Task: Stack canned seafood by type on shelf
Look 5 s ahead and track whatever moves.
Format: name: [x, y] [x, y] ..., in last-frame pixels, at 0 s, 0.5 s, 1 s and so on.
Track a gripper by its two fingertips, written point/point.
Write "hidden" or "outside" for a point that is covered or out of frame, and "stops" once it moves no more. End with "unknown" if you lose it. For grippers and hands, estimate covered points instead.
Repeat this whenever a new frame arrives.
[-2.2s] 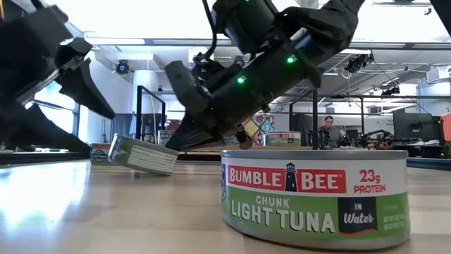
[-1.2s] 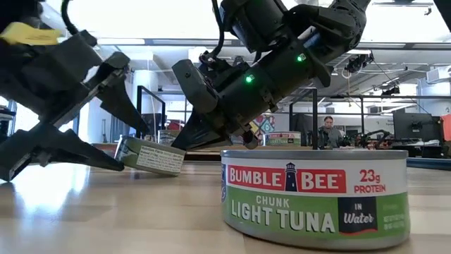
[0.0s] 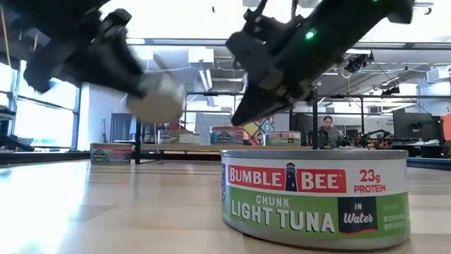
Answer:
green-labeled seafood can: [155, 99] [201, 80] [189, 117] [187, 121] [185, 125] stops
robot's left gripper: [152, 84]/[147, 93] [201, 69]/[200, 73] [191, 107]/[191, 112] [190, 115]/[188, 121] [187, 116]/[185, 123] [186, 117]/[182, 127] [196, 80]/[195, 88] outside outside [113, 95]/[113, 95] [104, 130]/[104, 130]
robot's right gripper: [234, 124]/[234, 124] [240, 120]/[240, 120] [240, 120]/[240, 120] [240, 120]/[240, 120] [240, 120]/[240, 120] [240, 120]/[240, 120] [240, 120]/[240, 120] [238, 117]/[238, 117] [237, 109]/[237, 109] [224, 112]/[224, 112] [221, 113]/[221, 113]

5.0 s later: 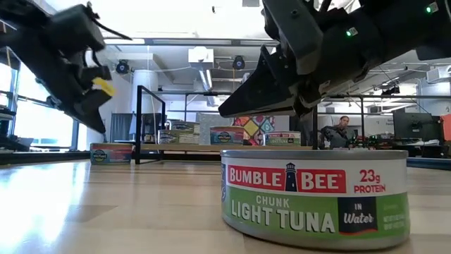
blue and pink seafood can: [111, 154] [114, 154] [115, 155] [104, 157] [167, 159] [177, 159] [187, 159] [202, 148] [206, 145] [210, 145] [212, 145]
robot's left gripper: [104, 130]/[104, 130] [107, 147]/[107, 147] [99, 154]/[99, 154] [92, 149]/[92, 149] [156, 146]/[156, 146] [192, 130]/[192, 130] [168, 107]/[168, 107] [159, 101]/[158, 100] [179, 115]/[174, 122] [196, 146]/[193, 149] [206, 103]/[194, 111]
robot's right gripper: [221, 113]/[221, 113] [221, 113]/[221, 113] [220, 111]/[220, 111] [218, 107]/[218, 107] [224, 88]/[224, 88] [210, 132]/[210, 132] [208, 144]/[208, 144] [228, 167]/[228, 167] [226, 163]/[226, 163] [232, 156]/[232, 156] [241, 153]/[241, 153]

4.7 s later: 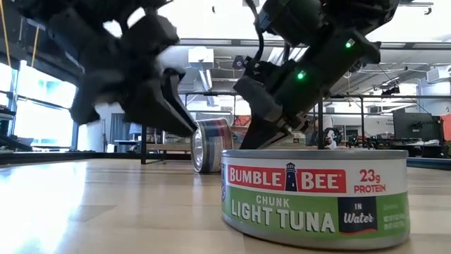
blue and pink seafood can: [212, 145] [212, 145] [215, 145] [219, 145] [222, 145] [221, 143] [223, 148] [227, 157] [223, 157] [219, 149] [221, 147]
robot's left gripper: [195, 131]/[191, 135] [216, 104]/[197, 118] [227, 121]/[201, 137] [229, 112]/[201, 126] [237, 112]/[206, 130] [232, 129]/[204, 145] [215, 106]/[208, 110] [200, 133]/[198, 134] [195, 159]/[195, 159] [203, 158]/[203, 158] [215, 170]/[215, 170]
robot's right gripper: [241, 155]/[241, 155] [248, 162]/[248, 162] [266, 170]/[266, 170] [264, 169]/[264, 169] [262, 167]/[262, 167] [259, 165]/[259, 165] [259, 164]/[259, 164] [267, 164]/[267, 164] [250, 166]/[250, 166] [233, 136]/[233, 136] [228, 130]/[228, 130]

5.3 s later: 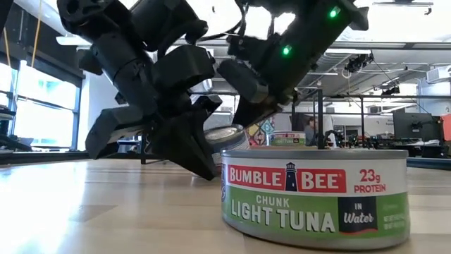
blue and pink seafood can: [222, 150] [223, 160] [230, 157] [219, 154] [209, 157] [202, 157] [204, 157] [208, 159] [213, 160] [209, 160] [205, 160]
robot's left gripper: [217, 175]/[217, 175] [188, 150]/[188, 150] [216, 174]/[216, 174] [225, 176]/[225, 176] [217, 183]/[217, 183] [182, 150]/[182, 150] [195, 149]/[195, 149] [201, 135]/[201, 135] [184, 155]/[184, 155] [178, 149]/[178, 149] [169, 126]/[169, 126]
robot's right gripper: [232, 131]/[232, 131] [268, 160]/[268, 160] [241, 159]/[241, 159] [235, 139]/[235, 139] [221, 111]/[221, 111] [237, 128]/[237, 128] [237, 137]/[242, 138] [249, 150]/[262, 150] [213, 167]/[230, 162] [220, 162]/[232, 157] [223, 158]/[231, 156]

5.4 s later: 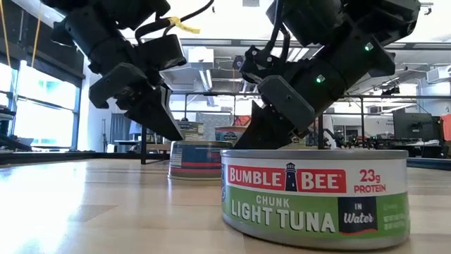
blue and pink seafood can: [202, 160] [187, 148] [171, 141] [169, 142] [179, 143] [203, 145] [208, 145] [212, 145] [216, 145] [215, 145] [212, 144]
robot's left gripper: [178, 150]/[178, 150] [175, 153]/[175, 153] [167, 159]/[167, 159] [166, 160]/[166, 160] [129, 170]/[129, 170] [212, 122]/[212, 122] [188, 67]/[180, 65] [198, 117]/[186, 124] [211, 104]/[200, 116] [226, 107]/[196, 122] [225, 121]/[192, 138]
robot's right gripper: [225, 162]/[232, 161] [216, 134]/[222, 137] [204, 120]/[211, 125] [200, 114]/[208, 120] [227, 123]/[234, 129] [250, 137]/[256, 140] [256, 138]/[262, 141] [255, 137]/[262, 140] [245, 134]/[252, 137] [244, 135]/[252, 138] [248, 137]/[255, 140]

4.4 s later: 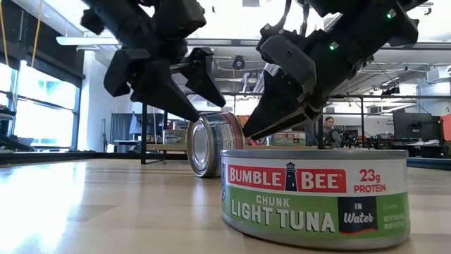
blue and pink seafood can: [216, 145] [214, 145] [206, 144] [228, 96] [232, 106] [231, 117] [232, 119] stops
robot's left gripper: [223, 105]/[198, 120] [226, 121]/[191, 139] [216, 122]/[199, 131] [235, 70]/[233, 78] [236, 97]/[235, 106] [234, 105]/[232, 116] [235, 105]/[231, 120] [232, 87]/[229, 101] [220, 69]/[217, 70] [181, 48]/[173, 46] [156, 46]/[147, 42]
robot's right gripper: [244, 135]/[251, 138] [247, 137]/[253, 140] [268, 145]/[273, 148] [285, 147]/[292, 147] [286, 147]/[293, 146] [287, 147]/[293, 146] [287, 147]/[293, 146] [287, 147]/[293, 146] [294, 141]/[299, 139] [299, 90]/[285, 107] [285, 122]/[272, 129]

